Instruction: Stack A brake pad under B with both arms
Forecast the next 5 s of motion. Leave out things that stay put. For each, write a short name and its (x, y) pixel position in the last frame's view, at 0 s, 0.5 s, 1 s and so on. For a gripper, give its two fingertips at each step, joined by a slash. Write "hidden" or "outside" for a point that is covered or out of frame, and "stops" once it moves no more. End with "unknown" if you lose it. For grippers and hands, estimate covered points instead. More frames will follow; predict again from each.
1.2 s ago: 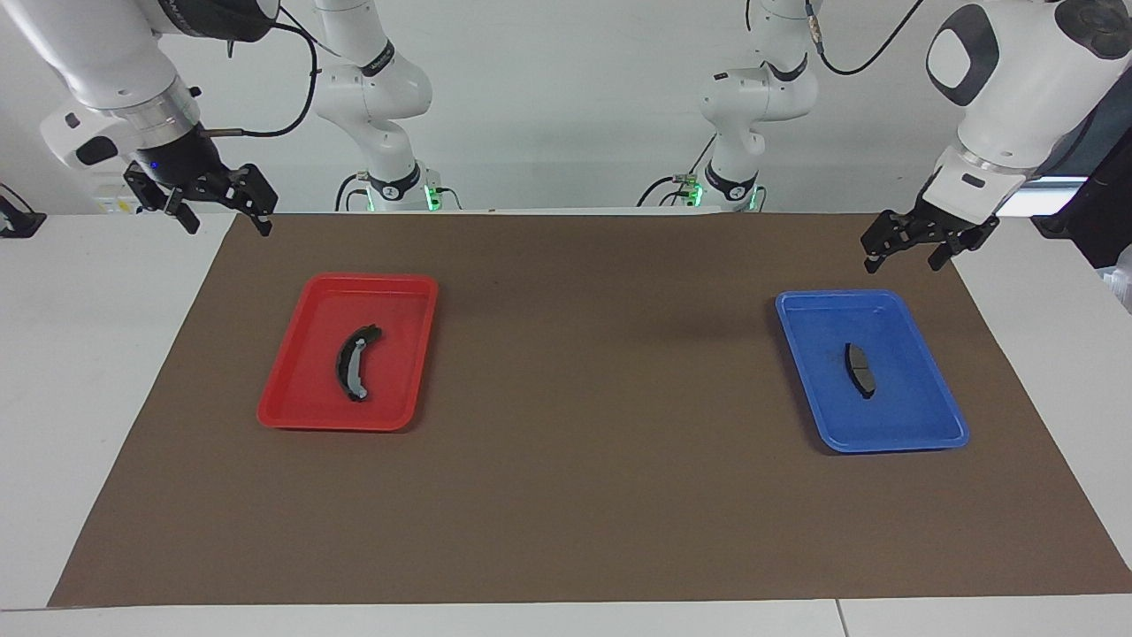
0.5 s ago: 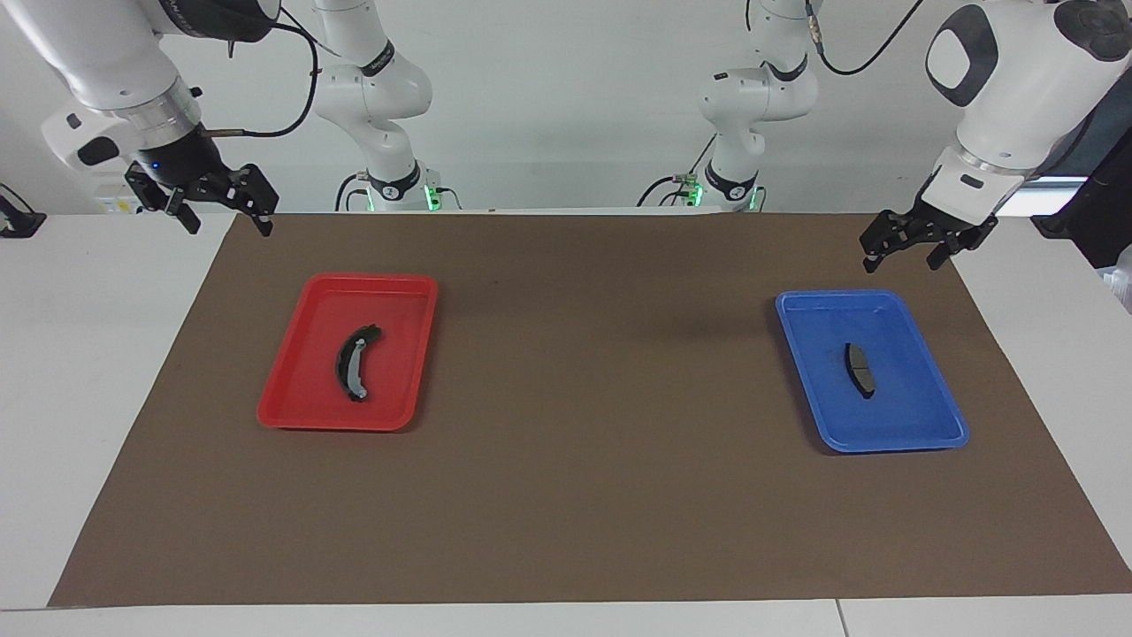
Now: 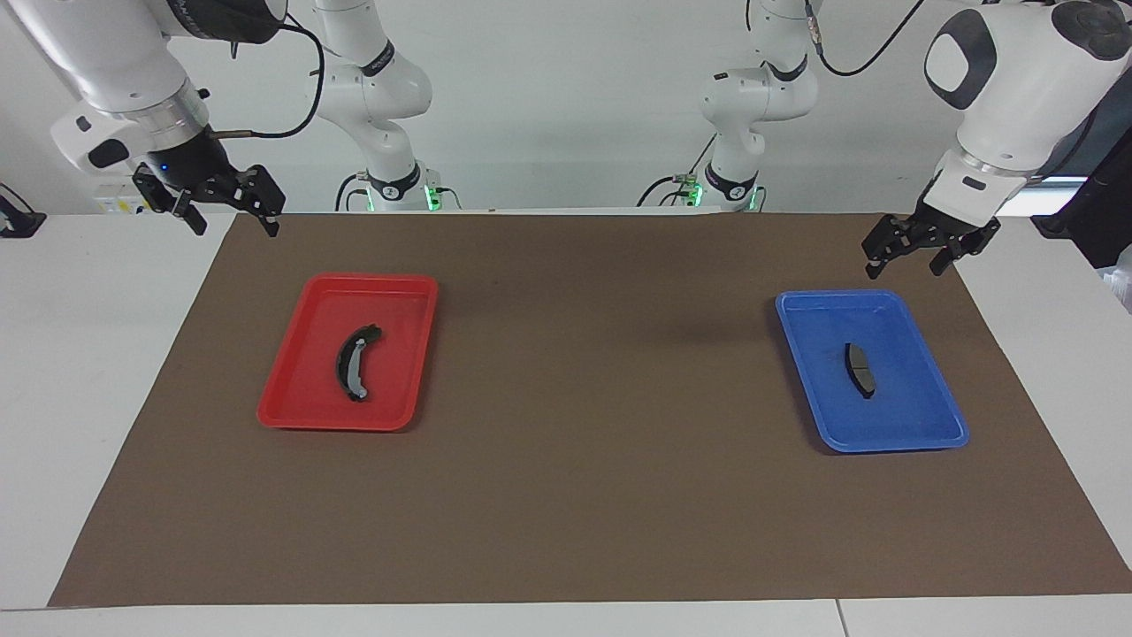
curved black and grey brake shoe: (357, 363) (357, 363) (357, 363) (357, 363) (357, 363) (356, 363) (349, 361) (345, 356) (351, 353) (357, 354) (409, 348)
small dark brake pad: (860, 370) (860, 370) (860, 370) (860, 370) (860, 370) (863, 368) (841, 363) (750, 356) (653, 360) (626, 364) (624, 364)
robot's left gripper: (879, 272)/(940, 268) (870, 307)/(928, 306) (868, 356)/(921, 357) (861, 373)/(909, 375) (848, 372)/(889, 374) (861, 372)/(880, 372) (859, 365)/(878, 364) (740, 358)/(759, 354) (632, 363)/(650, 361) (616, 369)/(636, 366) (620, 372)/(666, 365)
robot's right gripper: (204, 230)/(272, 232) (210, 241)/(277, 242) (287, 306)/(343, 305) (327, 361)/(375, 360) (327, 362)/(369, 361) (334, 362)/(363, 361) (337, 361)/(359, 361) (331, 349)/(357, 347) (336, 347)/(362, 344) (337, 347)/(363, 345) (385, 342)/(410, 338)

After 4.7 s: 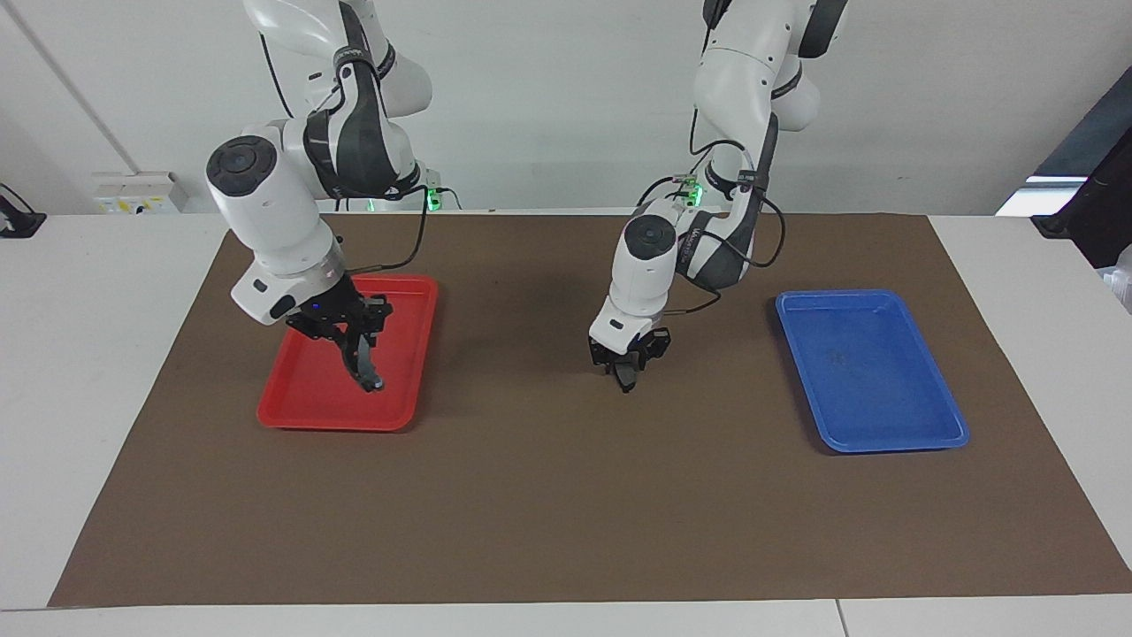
curved black and grey brake shoe: (361, 354) (437, 345) (547, 339) (602, 349) (621, 357) stops
robot's left gripper: (611, 368)/(641, 364) (651, 371)/(699, 365) (784, 349)/(837, 346) (888, 290)/(946, 288) (903, 259)/(963, 257) (892, 251)/(950, 246) stops
robot's right gripper: (346, 347)/(372, 344) (418, 337)/(443, 334) (530, 325)/(554, 324) (596, 356)/(617, 354) (601, 358)/(621, 356) (604, 357)/(624, 355) (596, 355)/(637, 351) (407, 323)/(465, 327) (238, 234)/(301, 236) (220, 227)/(282, 229) (209, 230)/(273, 233)

